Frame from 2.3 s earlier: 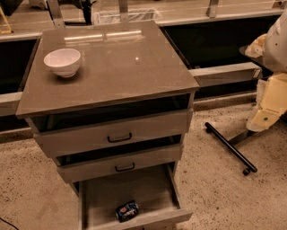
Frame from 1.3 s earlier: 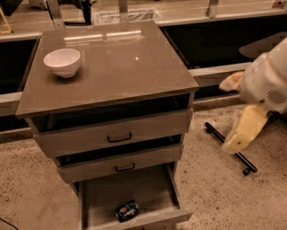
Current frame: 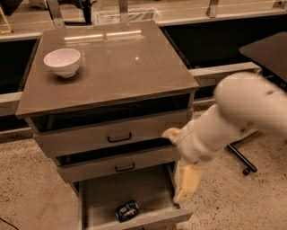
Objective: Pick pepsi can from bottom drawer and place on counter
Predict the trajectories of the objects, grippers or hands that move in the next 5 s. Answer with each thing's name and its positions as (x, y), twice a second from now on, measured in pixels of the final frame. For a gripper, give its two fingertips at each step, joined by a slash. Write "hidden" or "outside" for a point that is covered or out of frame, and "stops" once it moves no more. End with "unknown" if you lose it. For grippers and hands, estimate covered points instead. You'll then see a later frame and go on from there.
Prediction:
yellow two-finger gripper: (162, 135)/(176, 202) (145, 156)/(165, 222) (138, 174)/(158, 228) (135, 190)/(154, 228) (132, 190)/(151, 228) (132, 189)/(147, 228) (131, 189)/(145, 228) (129, 191)/(143, 228) (125, 186)/(136, 228) (124, 189)/(137, 228) (123, 190)/(136, 228)

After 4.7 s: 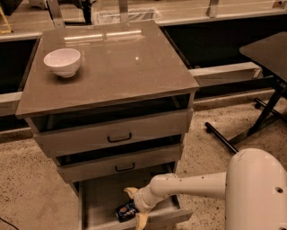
yellow two-finger gripper: (124, 190)/(138, 228) (122, 190)/(135, 228) (121, 192)/(130, 225) (124, 198)/(128, 215) (124, 200)/(127, 212) (123, 200)/(127, 213) (123, 201)/(123, 211) (119, 203)/(123, 215) (117, 204)/(123, 218) (115, 203)/(126, 221) (116, 203)/(125, 221)

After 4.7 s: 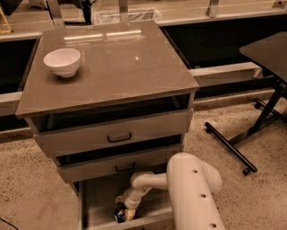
blue Pepsi can: (126, 213) (125, 212) (129, 207) (137, 201) (144, 195) (145, 188) (150, 174) (158, 151) (164, 135) (169, 125) (168, 109)
yellow two-finger gripper: (115, 202)/(127, 221) (116, 204)/(125, 221) (122, 200)/(129, 217) (129, 193)/(137, 212) (137, 186)/(145, 206) (138, 179)/(146, 200) (143, 165)/(151, 186) (150, 141)/(159, 164) (155, 125)/(165, 149) (160, 115)/(171, 139) (159, 101)/(172, 123)

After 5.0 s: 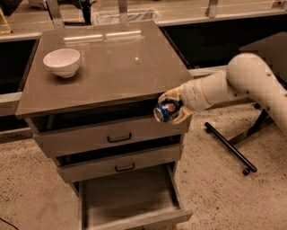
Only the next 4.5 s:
blue Pepsi can: (168, 109) (168, 108) (167, 106) (164, 98) (159, 83) (149, 66) (140, 61) (133, 62) (130, 60) (125, 57)
yellow two-finger gripper: (159, 101)/(172, 123) (158, 101)/(173, 122) (157, 99)/(172, 120) (154, 91)/(169, 112) (149, 74)/(163, 98) (140, 54)/(151, 81) (132, 49)/(140, 76) (126, 51)/(130, 77) (128, 43)/(131, 80) (131, 30)/(133, 84)

